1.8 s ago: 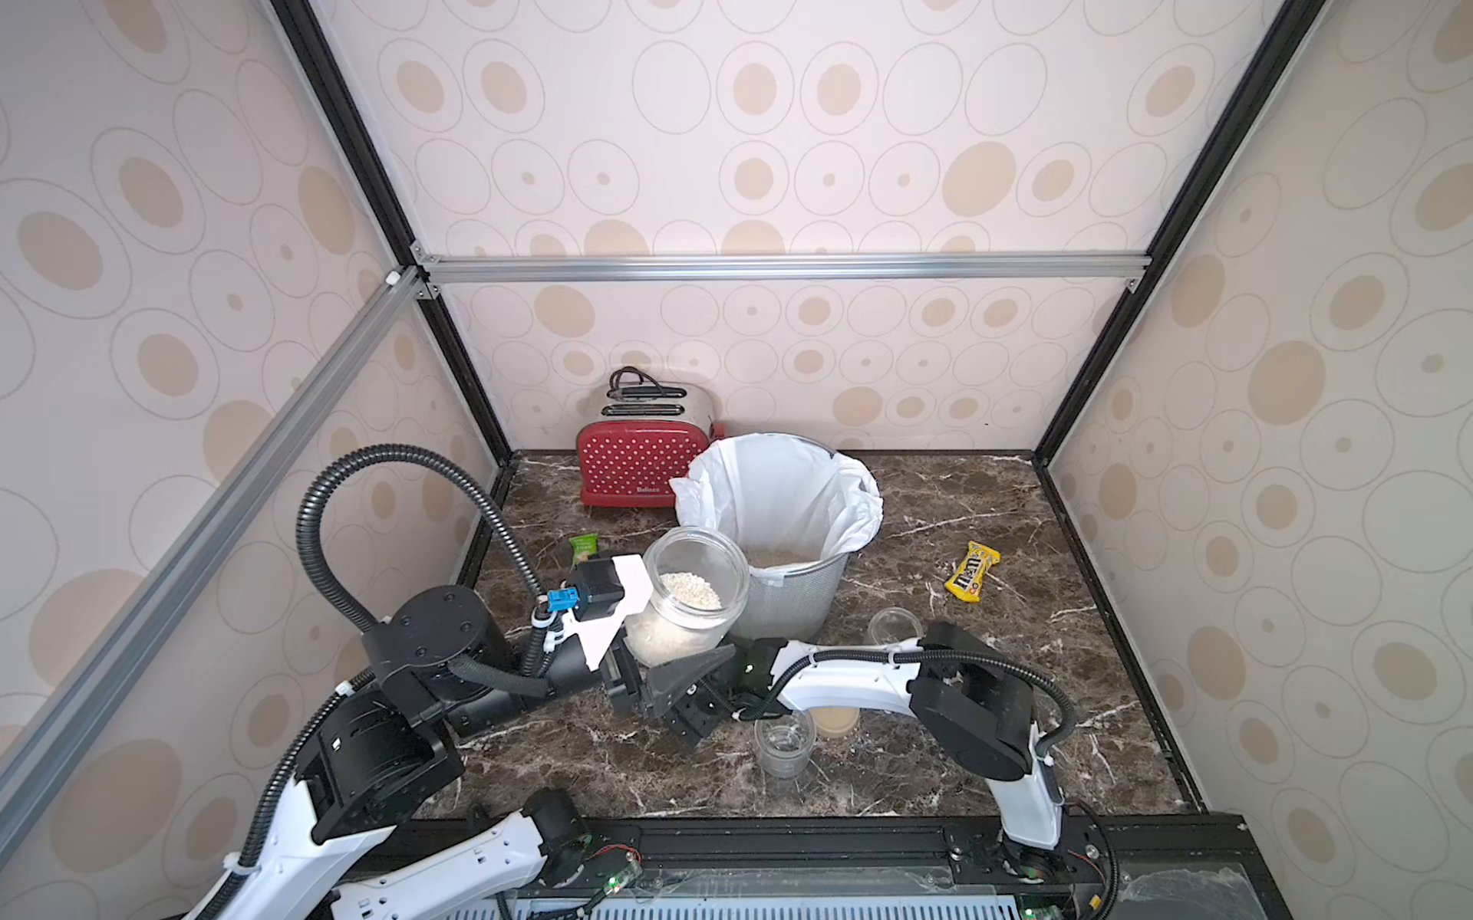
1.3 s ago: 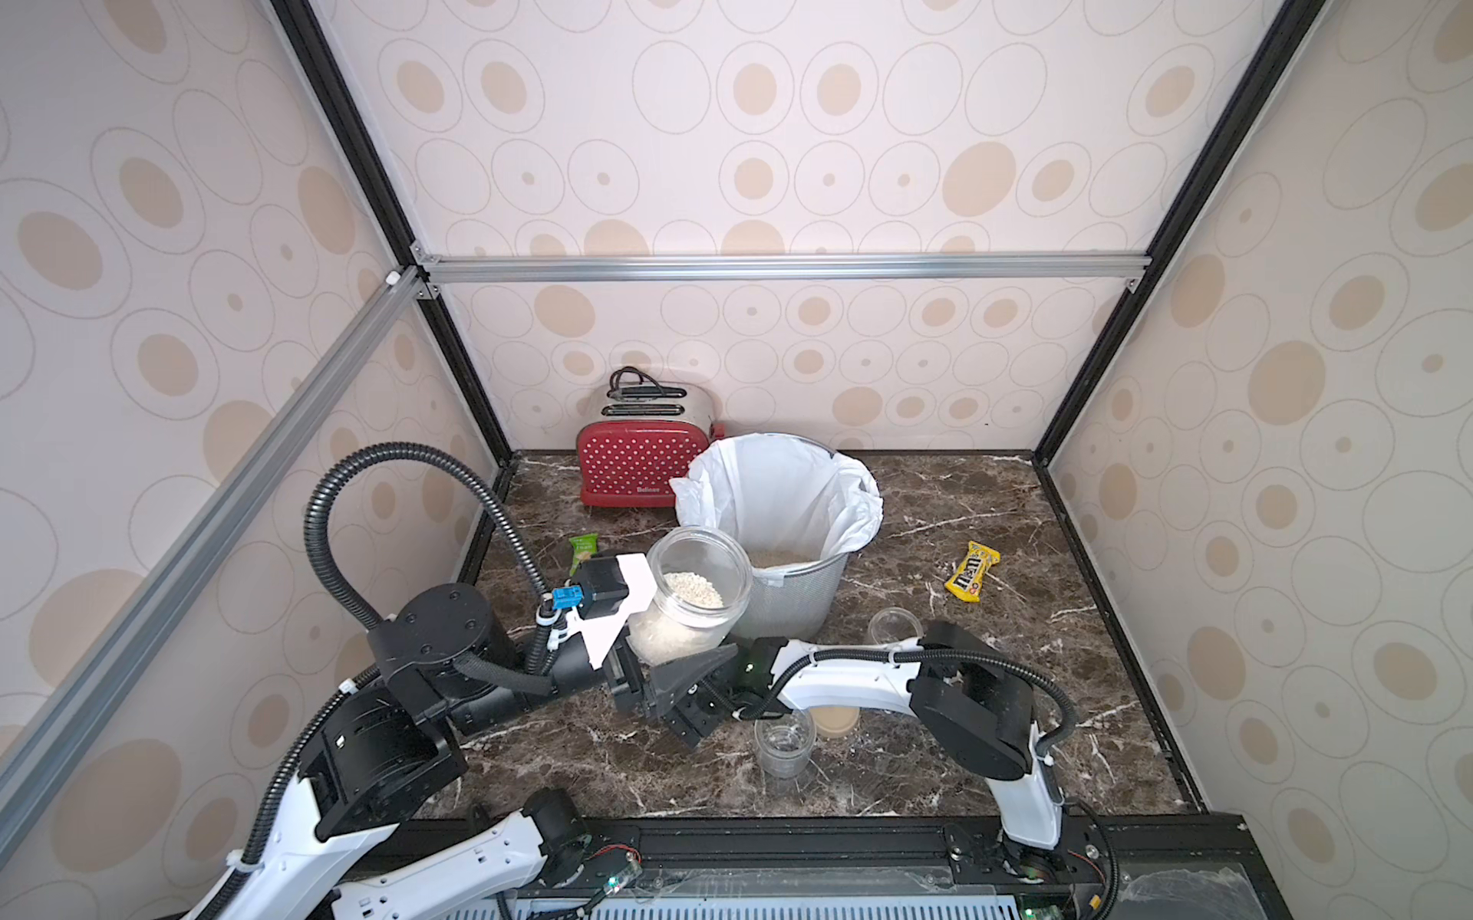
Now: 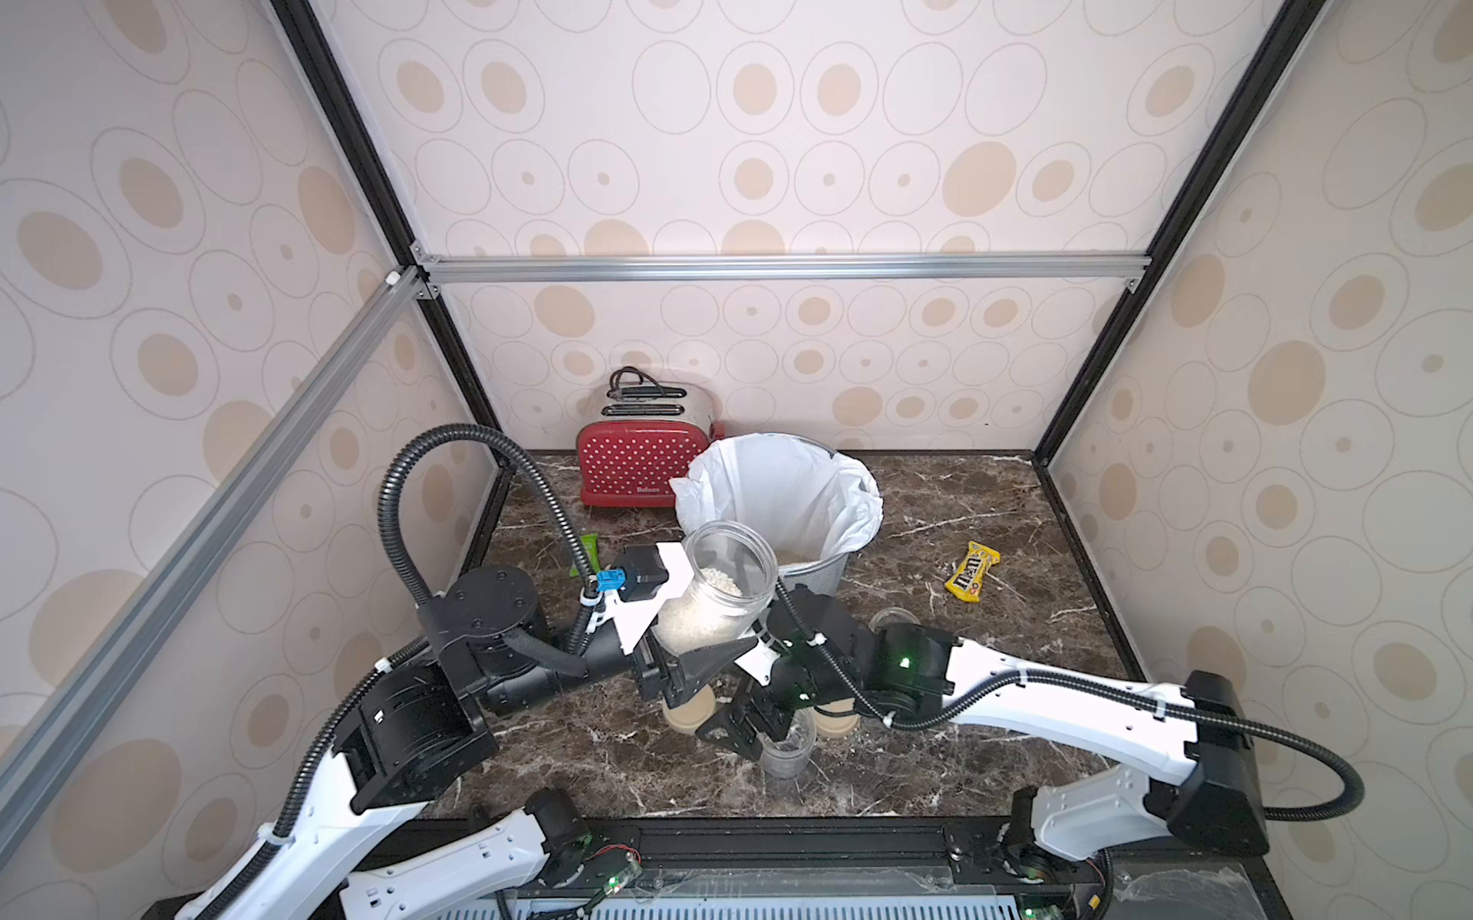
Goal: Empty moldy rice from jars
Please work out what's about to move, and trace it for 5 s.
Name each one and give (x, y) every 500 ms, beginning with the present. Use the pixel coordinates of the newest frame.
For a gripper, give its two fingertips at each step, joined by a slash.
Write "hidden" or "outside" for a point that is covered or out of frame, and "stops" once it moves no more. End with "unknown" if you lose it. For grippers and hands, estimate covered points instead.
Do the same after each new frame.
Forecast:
clear glass rice jar: (714, 591) (722, 587) (729, 555) (736, 513) (742, 476) (745, 455) (743, 459) (744, 464) (745, 470) stops
robot's left gripper: (720, 560)/(756, 639) (729, 558)/(765, 635) (736, 544)/(774, 614) (733, 479)/(769, 526) (734, 449)/(763, 488) (740, 455)/(764, 499) (742, 453)/(765, 499) (747, 466)/(767, 509) (756, 472)/(771, 516) (745, 453)/(767, 509) (734, 456)/(760, 514)
robot's right gripper: (695, 733)/(725, 676) (747, 729)/(772, 662) (771, 689)/(798, 614) (794, 577)/(828, 493) (776, 468)/(796, 413) (755, 466)/(766, 425) (751, 473)/(758, 445) (752, 480)/(757, 459) (751, 489)/(753, 476) (752, 493)/(752, 493) (749, 498)/(749, 494)

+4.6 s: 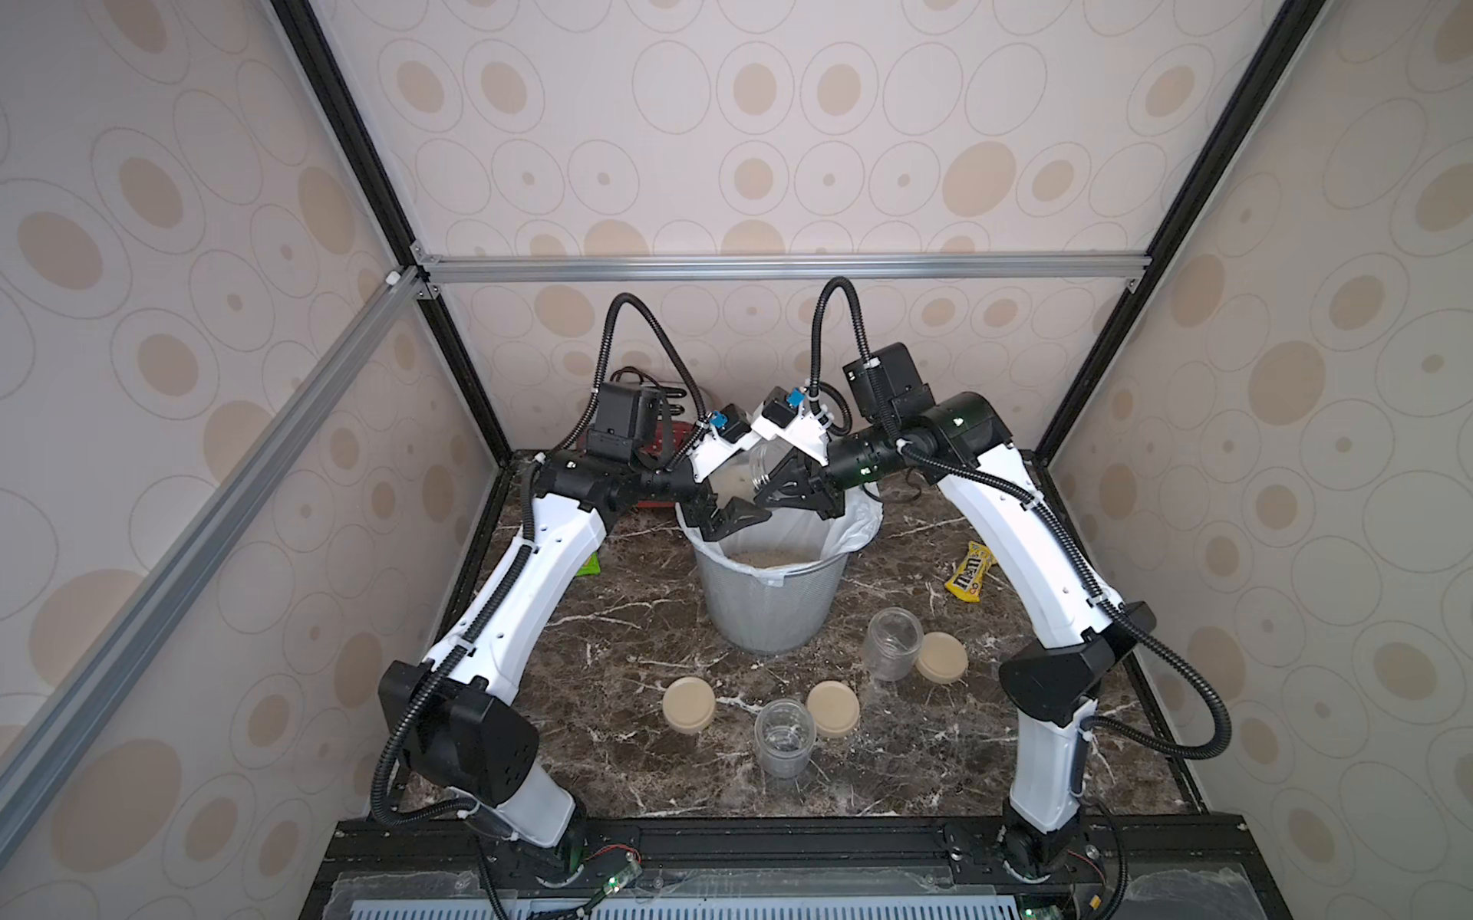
clear glass rice jar: (746, 474) (753, 475) (761, 476) (774, 471) (782, 458) (782, 454) (778, 452) stops
robot's left gripper: (743, 455)/(766, 511) (731, 457)/(758, 515) (720, 444)/(752, 507) (673, 424)/(731, 458) (620, 447)/(669, 420) (627, 483)/(636, 424) (659, 479)/(655, 418) (697, 481)/(692, 419) (711, 475)/(700, 413) (742, 480)/(733, 418) (757, 476)/(745, 414)
robot's right gripper: (753, 497)/(753, 495) (747, 499)/(748, 496) (761, 496)/(762, 493) (768, 492)/(769, 489) (769, 475)/(771, 473) (770, 467)/(773, 464) (766, 464)/(768, 462) (759, 467)/(761, 464) (756, 470)/(758, 467) (750, 461)/(752, 459) (744, 469)/(746, 467)

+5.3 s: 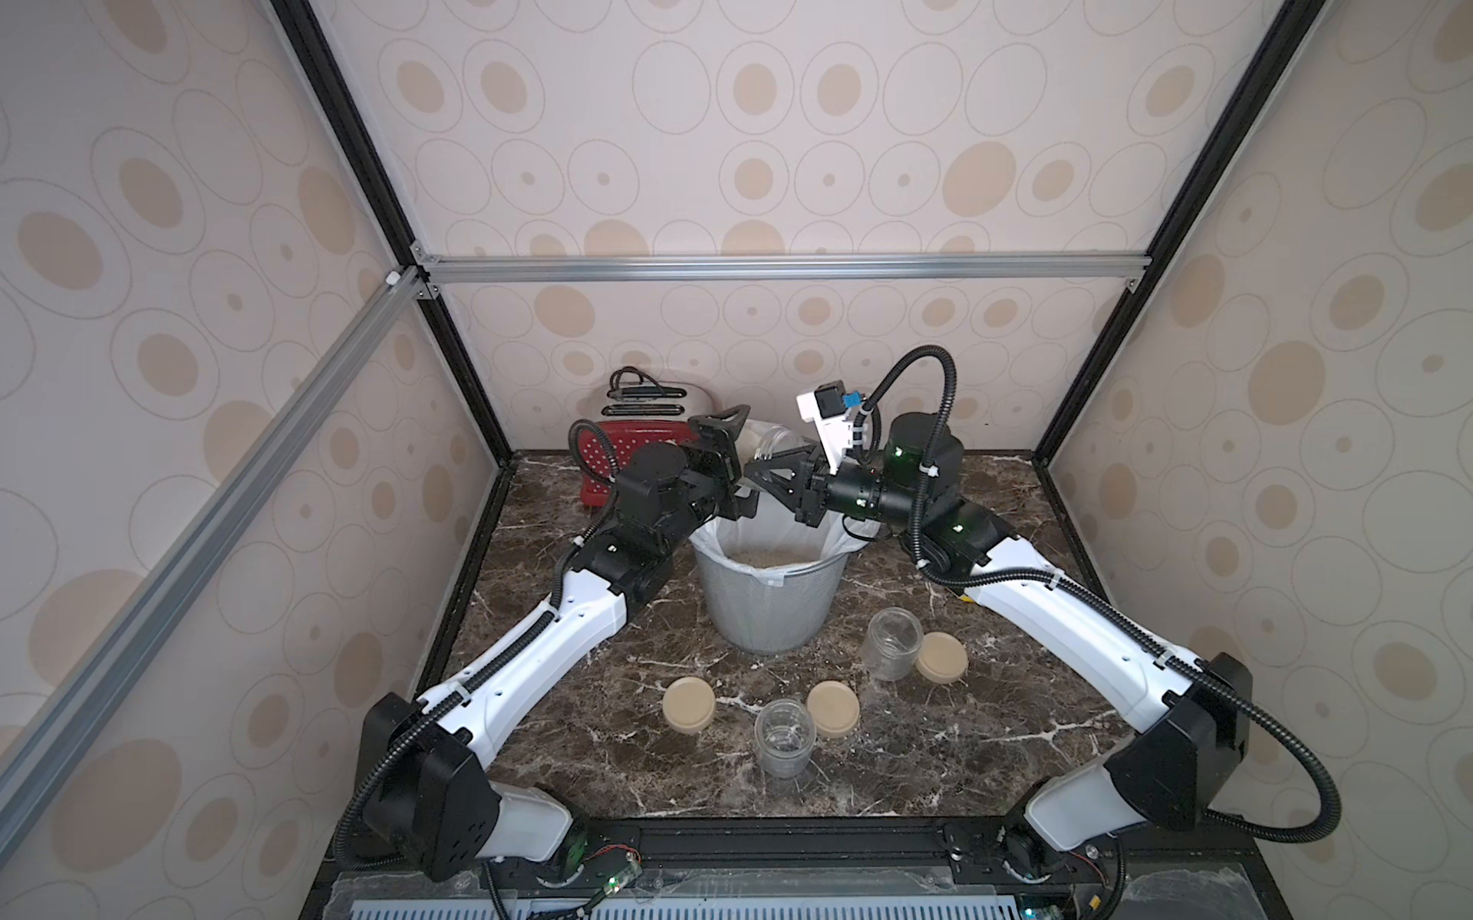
clear glass rice jar: (766, 453) (764, 449) (761, 455) (753, 460) (740, 464) (730, 471) (723, 472) (716, 469) (717, 457) (724, 438) (729, 427)
robot's left gripper: (760, 468)/(747, 409) (762, 458)/(747, 406) (754, 460)/(744, 410) (743, 463)/(749, 416) (722, 464)/(744, 420) (716, 469)/(743, 428) (708, 467)/(739, 427) (693, 457)/(729, 421) (691, 439)/(731, 404) (699, 419)/(743, 387) (700, 411)/(750, 385)
robot's right gripper: (744, 469)/(746, 467) (746, 466)/(748, 464) (766, 480)/(787, 461) (843, 497)/(878, 483) (897, 571)/(934, 564) (901, 598)/(937, 595) (905, 602)/(940, 602) (904, 604)/(938, 604) (907, 604)/(941, 606) (907, 607)/(940, 611) (913, 618)/(944, 624)

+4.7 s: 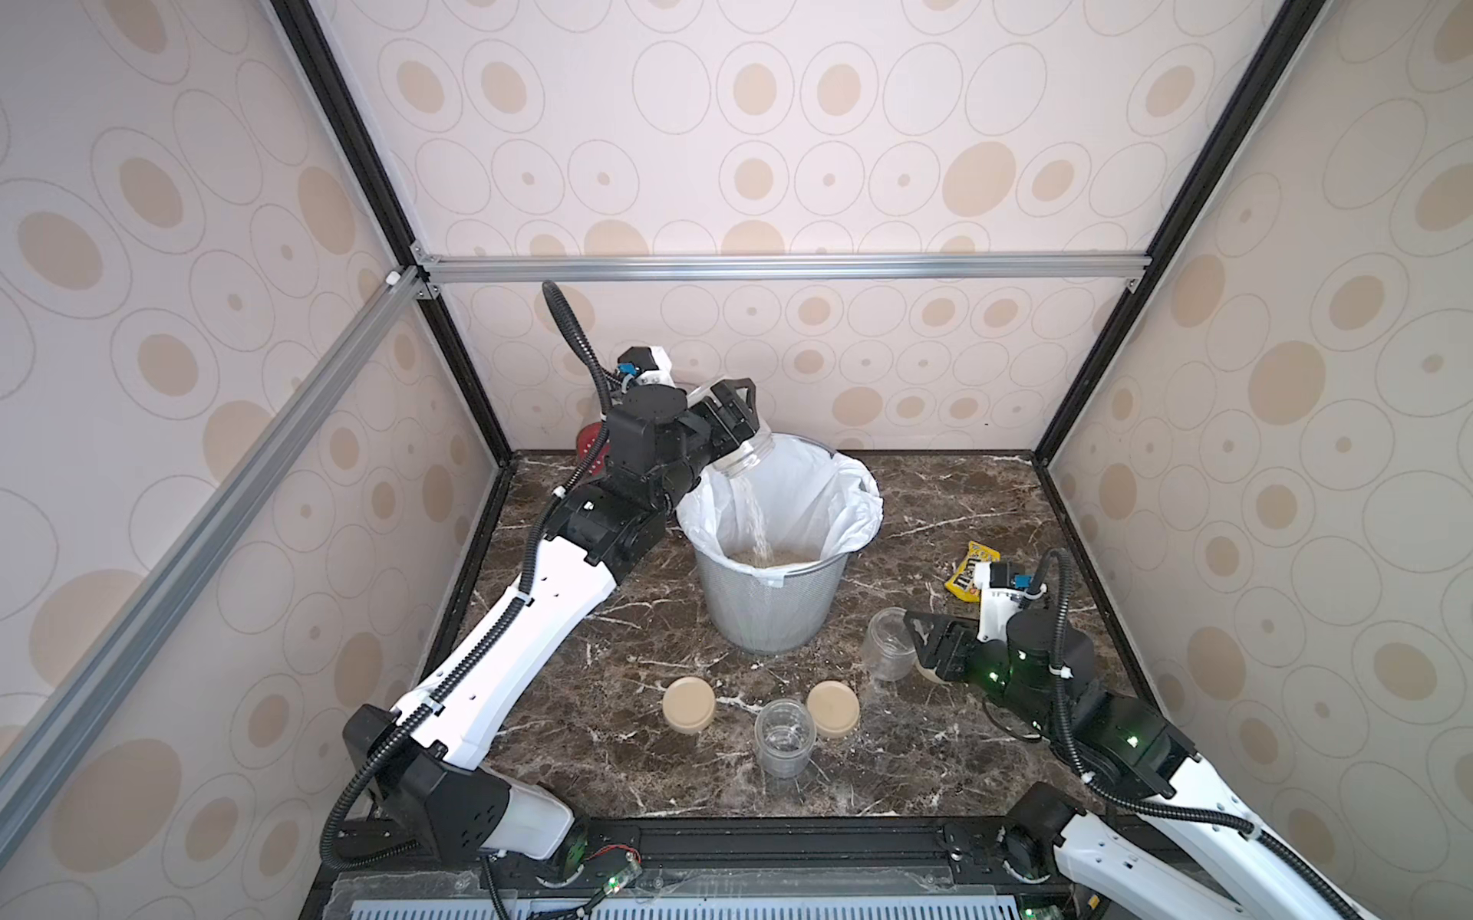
clear glass rice jar: (727, 430) (730, 426) (727, 414) (732, 416) (768, 439) (788, 446) (788, 442) (785, 435) (782, 430) (773, 426) (758, 421)
robot's left gripper: (699, 413)/(747, 384) (703, 408)/(755, 385) (700, 390)/(759, 379) (705, 388)/(767, 393) (733, 398)/(795, 414) (731, 400)/(792, 411) (748, 403)/(811, 419) (748, 400)/(812, 420) (754, 394)/(821, 411) (738, 395)/(804, 403) (730, 400)/(796, 405)

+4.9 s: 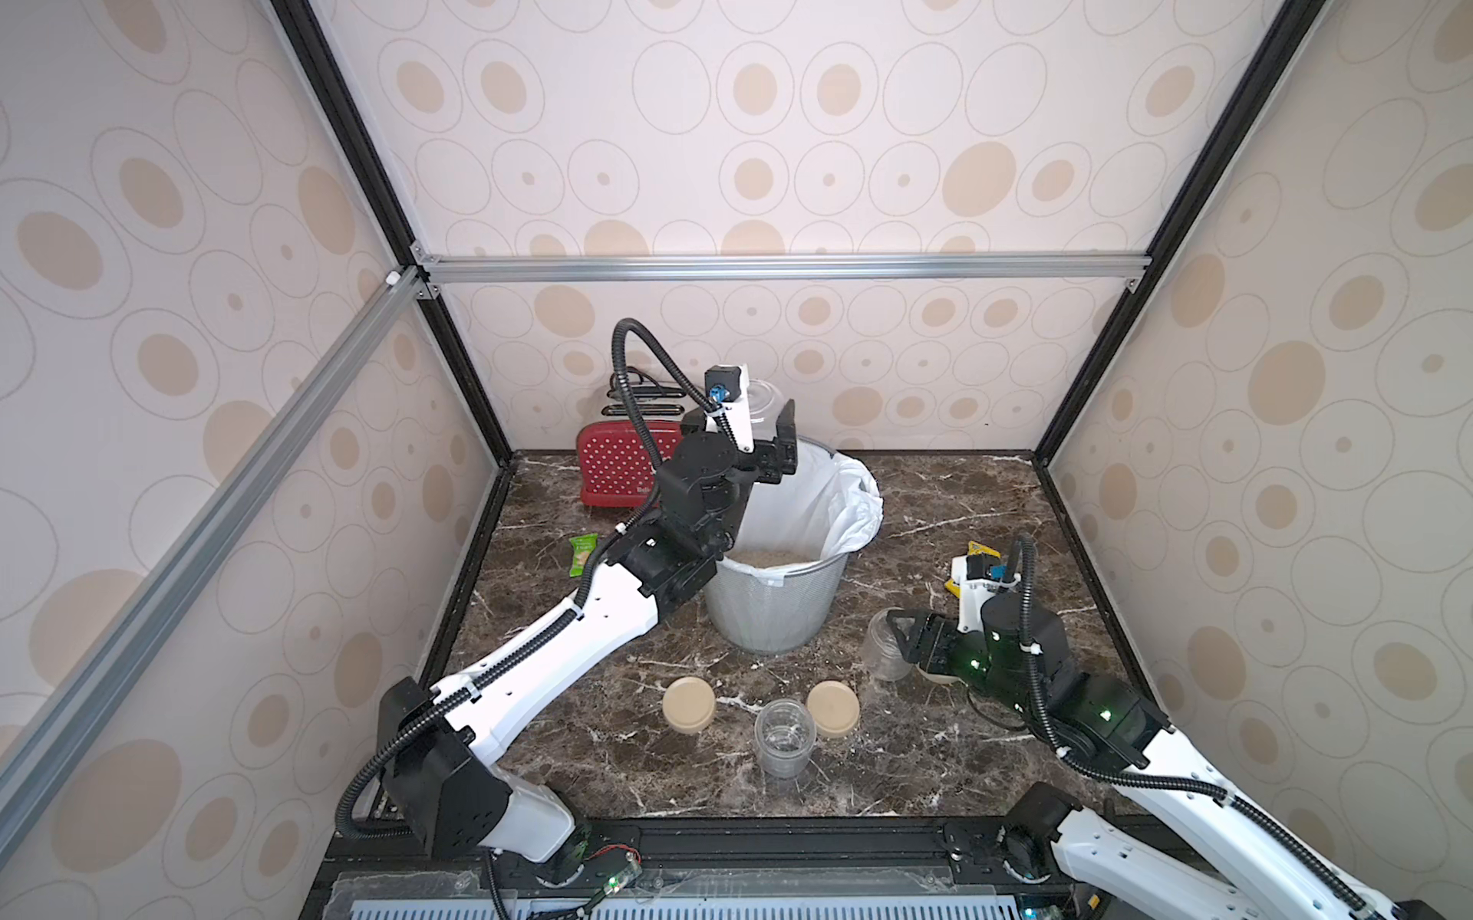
clear glass rice jar: (755, 421) (768, 424) (776, 426) (777, 428) (778, 429) (775, 428) (770, 425) (768, 428) (771, 439) (774, 446) (767, 437)
robot's left gripper: (726, 398)/(792, 404) (725, 399)/(789, 400) (716, 401)/(776, 392) (721, 413)/(756, 380) (741, 422)/(762, 383) (750, 421)/(769, 382) (748, 420)/(764, 380) (744, 420)/(759, 379) (719, 440)/(738, 392) (671, 437)/(704, 395) (522, 482)/(589, 456)
robot's right gripper: (892, 615)/(925, 620) (892, 612)/(925, 618) (881, 602)/(910, 602) (813, 528)/(830, 515) (781, 482)/(792, 466) (766, 470)/(774, 459) (756, 459)/(761, 452) (752, 455)/(755, 450) (753, 453)/(755, 450) (758, 469)/(761, 467) (757, 445)/(760, 443)

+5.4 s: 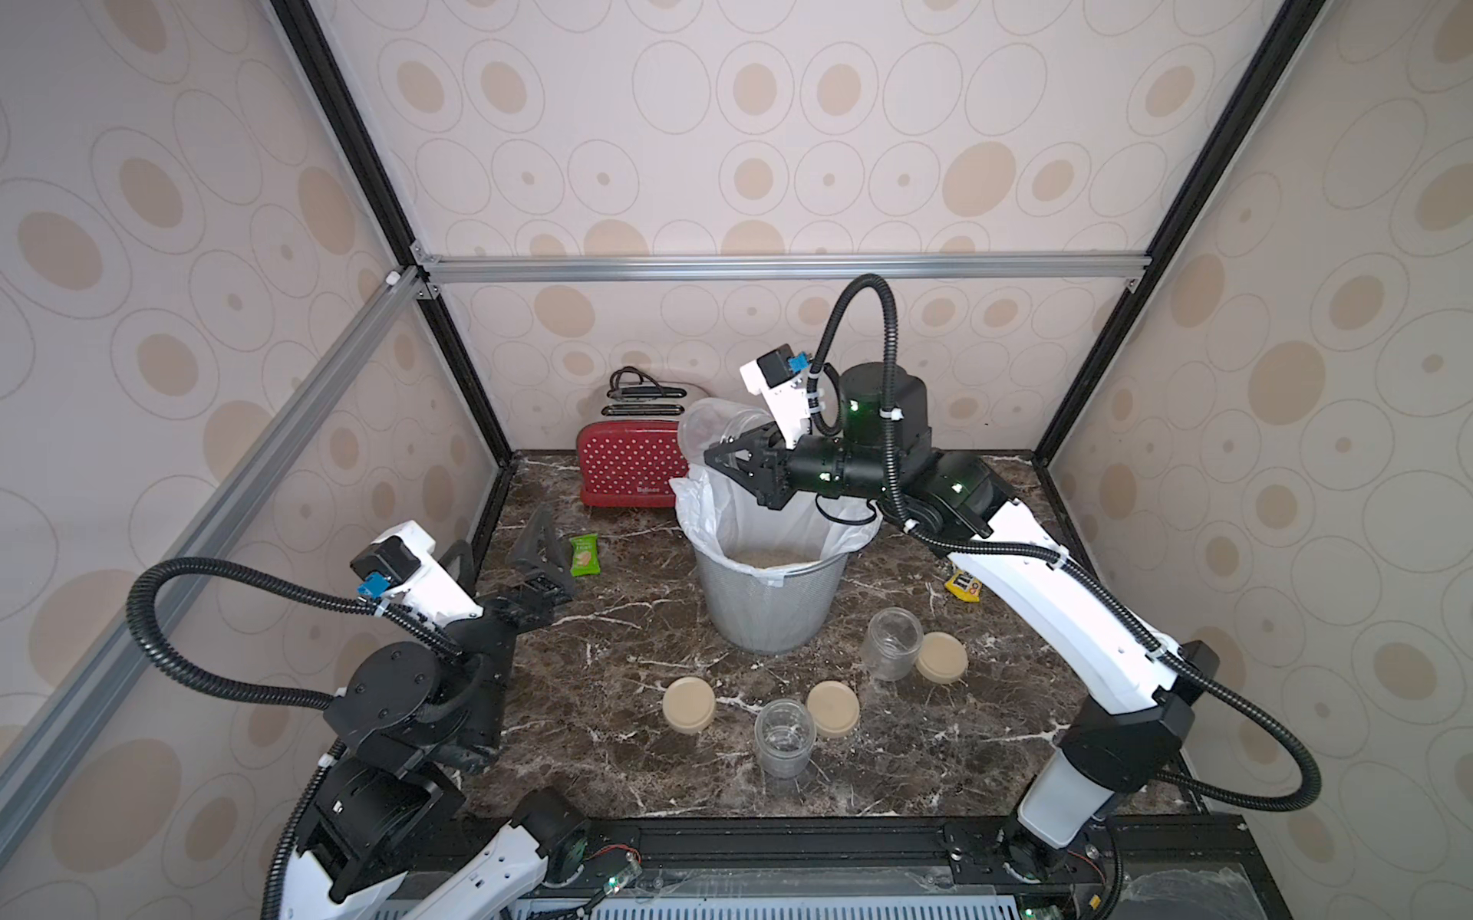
clear glass rice jar: (723, 437) (648, 502) (616, 569) (623, 608) (634, 622) (644, 632) stops
robot's left gripper: (472, 539)/(549, 512) (448, 573)/(528, 545) (422, 594)/(501, 564) (425, 596)/(505, 566) (428, 601)/(507, 572) (430, 602)/(509, 572) (432, 602)/(511, 572) (433, 602)/(512, 573) (434, 602)/(513, 573) (436, 602)/(515, 573) (424, 604)/(507, 572)
robot's right gripper: (703, 454)/(707, 450) (622, 515)/(626, 511) (599, 597)/(603, 592) (612, 644)/(615, 639) (623, 659)/(625, 654) (633, 667)/(635, 662) (642, 674)/(645, 670) (643, 671)/(652, 656) (638, 661)/(652, 638) (626, 626)/(642, 602) (664, 610)/(683, 580)

